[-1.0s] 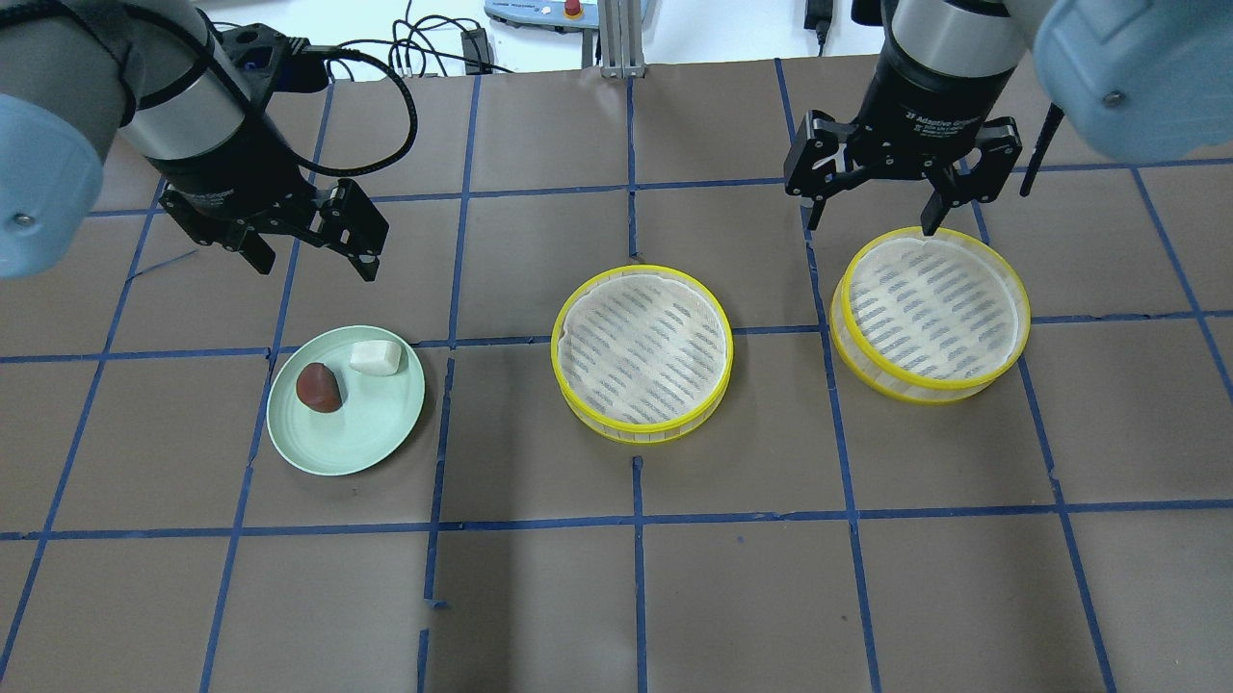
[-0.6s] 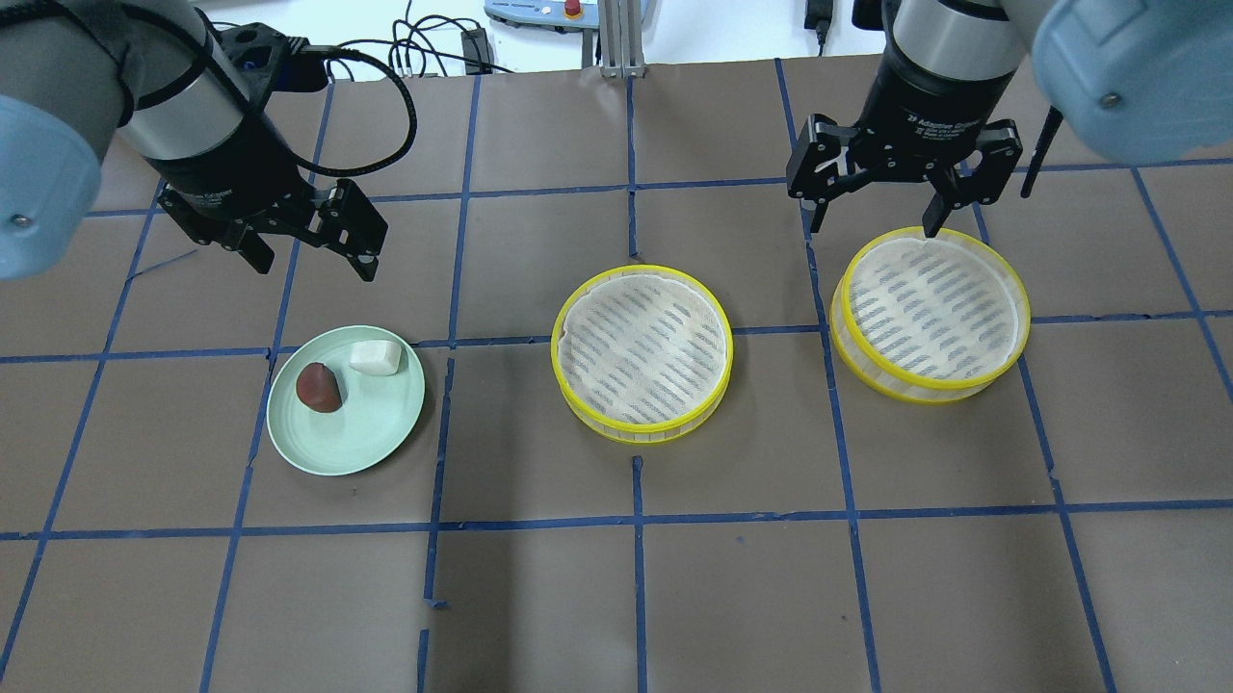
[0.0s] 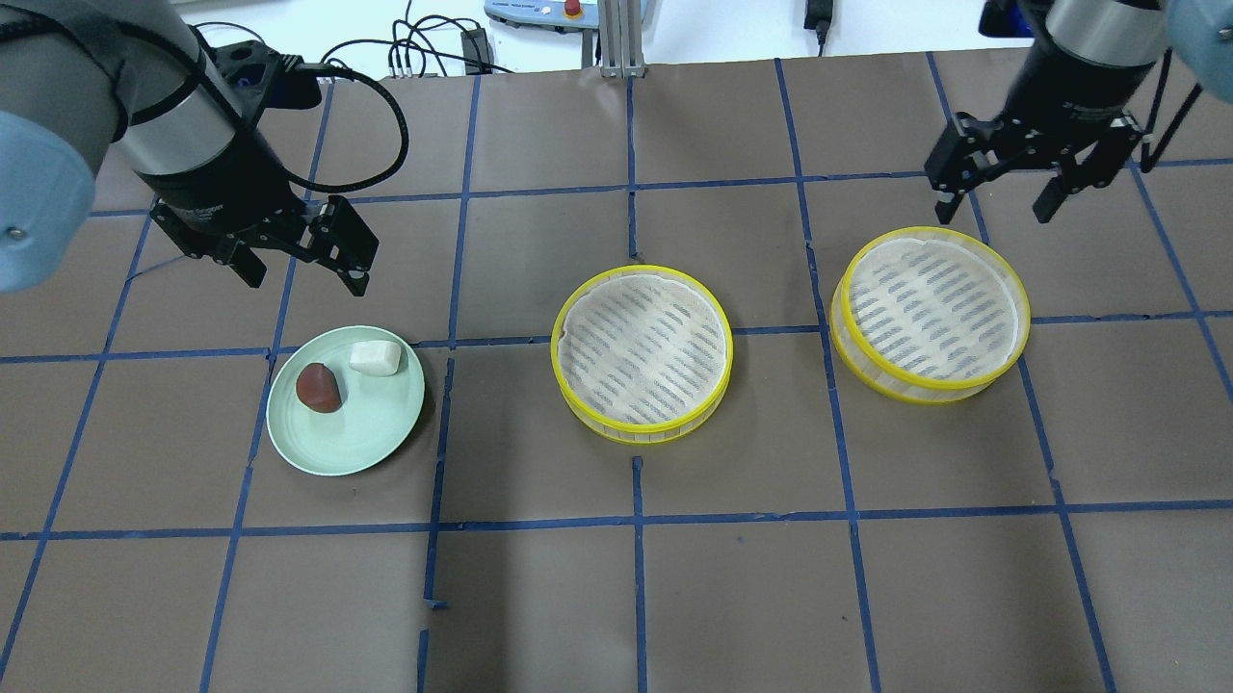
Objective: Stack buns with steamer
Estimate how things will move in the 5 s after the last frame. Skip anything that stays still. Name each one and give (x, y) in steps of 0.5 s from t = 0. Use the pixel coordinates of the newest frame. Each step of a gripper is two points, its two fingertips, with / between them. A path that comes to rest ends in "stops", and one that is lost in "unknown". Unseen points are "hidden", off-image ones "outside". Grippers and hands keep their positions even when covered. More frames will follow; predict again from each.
white bun: (376, 356) (376, 356) (376, 356) (380, 340) (385, 321) (530, 326) (670, 358) (675, 382) (676, 385) hidden hidden
yellow-rimmed steamer basket: (931, 314) (931, 314) (931, 314) (941, 315) (958, 295) (969, 271) (925, 270) (802, 264) (680, 289) (648, 311) (642, 322)
robot's left gripper: (268, 278)/(361, 285) (298, 326)/(375, 331) (348, 359)/(412, 363) (363, 349)/(409, 352) (388, 313)/(395, 313) (535, 310)/(540, 309) (606, 329)/(643, 317) (523, 298)/(598, 292) (330, 288)/(402, 299) (292, 340)/(359, 350) (302, 372)/(354, 377)
robot's right gripper: (942, 217)/(1033, 217) (1017, 276)/(1080, 271) (995, 317)/(1048, 311) (1013, 318)/(1024, 316) (1043, 276)/(1050, 275) (1065, 255)/(1072, 254) (1015, 256)/(1022, 256) (892, 260)/(899, 261) (775, 290)/(782, 291) (737, 311)/(745, 311) (736, 320)/(743, 321)

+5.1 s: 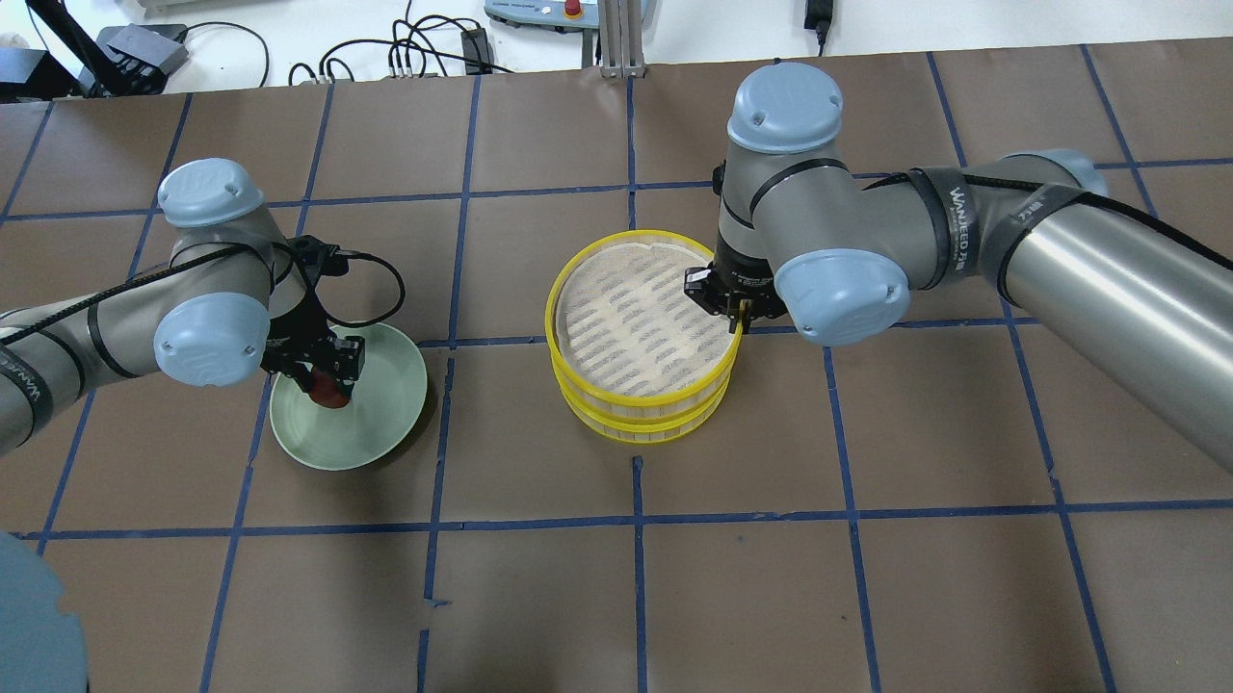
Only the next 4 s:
brown bun: (327, 385) (323, 352) (407, 298) (533, 281) (670, 277) stops
robot's left gripper: (308, 382)/(353, 385) (321, 358)/(329, 358) (380, 294)/(386, 294) (560, 268)/(566, 266) (627, 265)/(664, 250) (552, 235)/(627, 219) (310, 197)/(396, 195) (227, 204)/(326, 204) (245, 218)/(341, 214)
robot's right gripper: (736, 324)/(743, 325) (733, 330)/(741, 330) (727, 324)/(747, 326) (746, 232)/(829, 242) (808, 196)/(917, 207) (816, 206)/(926, 207) stops

